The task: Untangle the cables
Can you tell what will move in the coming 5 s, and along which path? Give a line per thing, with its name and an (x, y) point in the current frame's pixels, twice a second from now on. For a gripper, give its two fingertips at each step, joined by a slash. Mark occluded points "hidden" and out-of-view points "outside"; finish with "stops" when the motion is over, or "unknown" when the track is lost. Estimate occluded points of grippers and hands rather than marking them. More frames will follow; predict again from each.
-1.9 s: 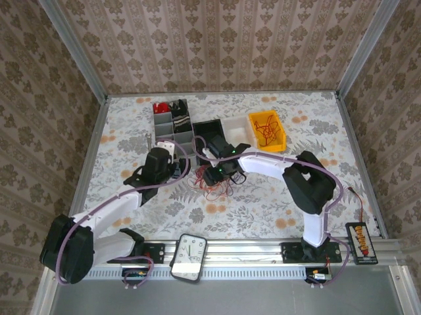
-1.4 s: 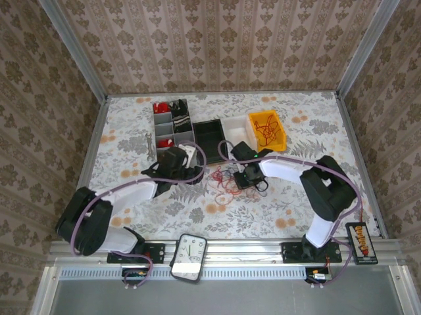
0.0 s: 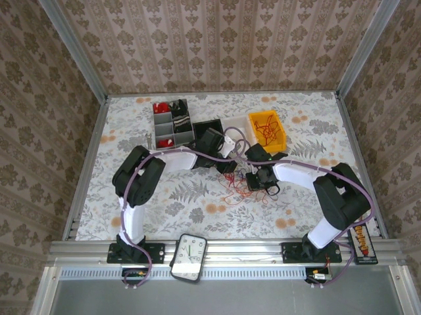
red cable: (230, 178) (218, 163) (206, 148) (189, 135) (172, 121) (187, 126) (197, 134) (205, 142) (212, 150) (213, 153) (214, 154)
purple cable: (239, 176) (232, 166) (224, 156) (208, 145) (184, 131) (194, 138) (204, 148) (212, 157) (220, 165) (214, 177) (212, 178)
purple cable: (265, 186) (269, 186) (272, 186) (274, 186) (274, 186) (277, 185) stops
orange cable: (251, 190) (253, 190) (256, 190) (257, 190) stops
robot's left gripper: (233, 165)/(236, 167) (233, 165)/(233, 165) (206, 129)/(206, 129) (185, 119)/(185, 119) (157, 101)/(157, 101) (182, 105)/(182, 105) (210, 127)/(210, 127) (213, 126)/(213, 126) (215, 133)/(216, 133) (218, 136)/(218, 136) (219, 137)/(219, 137)
robot's right gripper: (252, 187)/(257, 186) (254, 186)/(258, 186) (257, 185)/(262, 185) (257, 185)/(262, 185) (258, 185)/(262, 185) (243, 166)/(259, 163) (217, 153)/(230, 143) (217, 158)/(228, 148) (232, 151)/(242, 144) (221, 163)/(227, 157) (219, 164)/(225, 157)

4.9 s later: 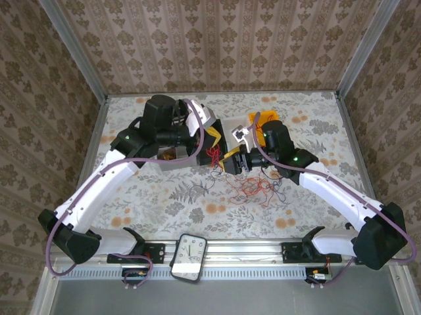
red cable: (214, 154) (215, 156) (211, 153) (219, 146) (262, 127) (266, 132) stops
purple cable: (210, 179) (220, 177) (240, 172) (256, 169) (262, 173) (267, 173) (269, 167) (260, 157) (248, 146) (236, 136) (236, 136)
robot's left gripper: (219, 137)/(219, 137) (221, 139)/(221, 139) (219, 140)/(219, 140) (214, 129)/(214, 129) (268, 106)/(268, 106) (254, 101)/(270, 109) (190, 127)/(208, 129) (183, 139)/(202, 139) (180, 138)/(199, 137) (181, 137)/(200, 137) (221, 145)/(235, 155)
robot's right gripper: (219, 164)/(225, 157) (215, 161)/(219, 158) (243, 147)/(244, 147) (275, 167)/(275, 167) (280, 172)/(281, 173) (282, 170)/(283, 170) (276, 142)/(277, 142) (261, 110)/(261, 110) (239, 116)/(244, 117) (240, 118)/(248, 120) (270, 160)/(284, 165)

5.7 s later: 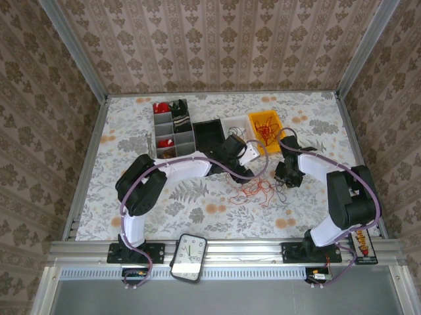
purple cable: (278, 186) (275, 175) (262, 149) (242, 132) (238, 134) stops
orange cable: (246, 188) (246, 188) (246, 188) (246, 188) (246, 188) (246, 188) (230, 169) (225, 173) (218, 178) (215, 179) (215, 178)
orange cable: (259, 188) (259, 188) (259, 188) (259, 188) (259, 188) (259, 188) (243, 174) (233, 174) (225, 178) (222, 180) (221, 179)
robot's left gripper: (240, 160)/(250, 175) (229, 157)/(240, 169) (206, 147)/(221, 155) (204, 150)/(218, 157) (229, 166)/(239, 178) (231, 175)/(235, 180) (223, 146)/(223, 146) (223, 147)/(223, 147) (224, 158)/(225, 158) (219, 157)/(219, 157) (217, 158)/(218, 158)
robot's right gripper: (280, 181)/(283, 182) (284, 167)/(284, 167) (265, 129)/(265, 129) (238, 117)/(247, 120) (251, 136)/(261, 138) (256, 149)/(266, 151) (254, 169)/(265, 170) (244, 174)/(255, 173) (233, 175)/(242, 173) (230, 177)/(237, 175) (225, 175)/(231, 173)

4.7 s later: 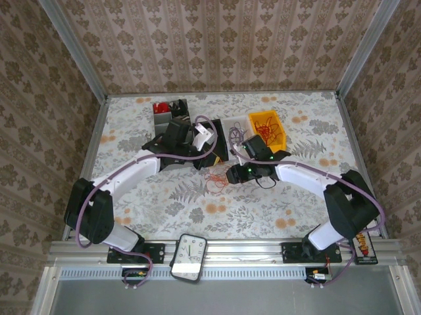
orange cable: (215, 179) (214, 177) (216, 156) (208, 152) (190, 143) (156, 127) (138, 114) (179, 111) (191, 120) (200, 122) (210, 130)
orange cable: (222, 180) (220, 179) (238, 171) (258, 168) (275, 168) (289, 172) (298, 173) (290, 168) stops
robot's left gripper: (218, 159)/(218, 159) (216, 156)/(216, 156) (190, 142)/(190, 142) (157, 130)/(157, 130) (124, 114)/(124, 114) (83, 101)/(83, 101) (116, 88)/(116, 88) (160, 84)/(160, 84) (172, 77)/(172, 77) (187, 84)/(187, 84) (196, 99)/(196, 99)
robot's right gripper: (228, 177)/(235, 175) (227, 174)/(228, 174) (257, 168)/(257, 168) (289, 169)/(289, 170) (309, 177)/(309, 177) (315, 183)/(315, 184) (307, 177)/(307, 177) (301, 173)/(302, 173) stops

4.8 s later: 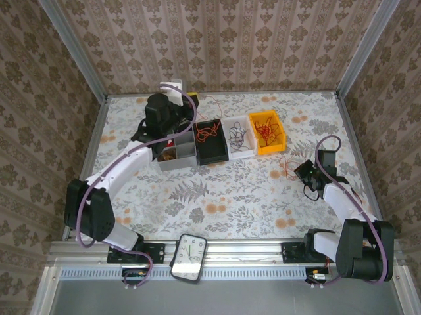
orange cable: (209, 126) (212, 136) (212, 140) (208, 139) (209, 142) stops
orange cable: (289, 167) (289, 167) (289, 167) (289, 167) (289, 167) (289, 167) (289, 167) (289, 167) (285, 161) (261, 128) (226, 115)
robot's left gripper: (195, 94)/(196, 94) (202, 111)/(202, 111) (198, 123)/(198, 123) (190, 120)/(190, 120) (203, 126)/(203, 126) (212, 133)/(212, 133) (208, 145)/(208, 145) (207, 139)/(211, 140) (191, 119)/(211, 118) (157, 131)/(178, 124) (140, 137)/(160, 127)
robot's right gripper: (300, 171)/(300, 172) (299, 171)/(300, 171) (300, 170)/(300, 171) (299, 170)/(300, 171) (299, 170)/(299, 171) (299, 170)/(299, 171) (299, 170)/(299, 171) (299, 170)/(299, 171) (295, 166)/(295, 167) (282, 120)/(282, 120) (232, 100)/(233, 100)

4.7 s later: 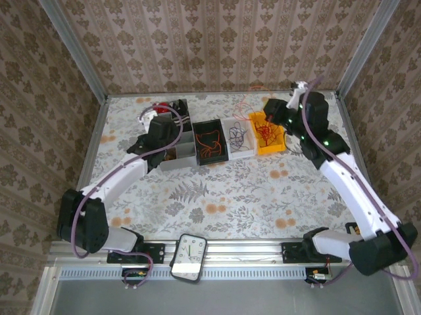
orange cable: (247, 108) (213, 119) (208, 128) (207, 135) (209, 135) stops
robot's left gripper: (150, 136)/(170, 128) (139, 140)/(159, 130) (137, 141)/(157, 131) (141, 142)/(161, 132) (144, 141)/(163, 132) (137, 142)/(159, 133) (102, 169)/(126, 160) (104, 166)/(127, 158) (113, 156)/(136, 151) (120, 152)/(143, 149) (122, 152)/(145, 150)
robot's right gripper: (266, 103)/(266, 103) (219, 105)/(219, 106) (219, 118)/(219, 118) (213, 144)/(214, 144) (213, 124)/(225, 123) (263, 132)/(278, 137) (293, 142)/(316, 149) (289, 145)/(312, 148) (284, 143)/(307, 145) stops

